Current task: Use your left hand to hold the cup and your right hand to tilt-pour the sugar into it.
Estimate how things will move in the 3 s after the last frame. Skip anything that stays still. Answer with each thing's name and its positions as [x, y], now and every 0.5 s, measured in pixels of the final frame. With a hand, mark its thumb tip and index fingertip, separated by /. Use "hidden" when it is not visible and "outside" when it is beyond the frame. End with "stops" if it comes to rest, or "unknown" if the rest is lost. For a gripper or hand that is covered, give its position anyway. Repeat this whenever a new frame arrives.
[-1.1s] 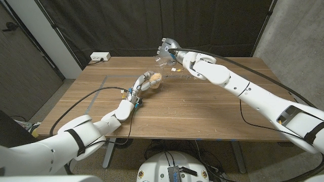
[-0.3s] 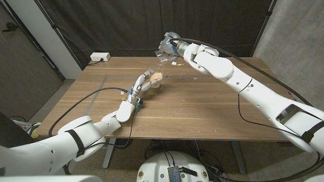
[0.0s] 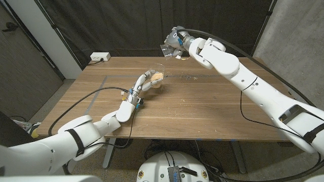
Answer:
clear plastic cup with brown sugar: [157, 76] [157, 75] [154, 67] [148, 65] [145, 62] [143, 62] [143, 64]
empty clear plastic cup: [170, 48] [181, 44] [190, 42] [196, 41] [205, 42] [208, 47] [209, 54]
left hand: [162, 79]/[155, 71] [162, 79]/[156, 71] [160, 73]/[154, 63] [154, 70]/[147, 62] [151, 66]/[143, 59] stops
right hand: [172, 55]/[166, 43] [182, 49]/[176, 38] [186, 48]/[185, 35] [191, 48]/[193, 33] [199, 47]/[202, 35] [203, 49]/[206, 40] [205, 55]/[207, 48]

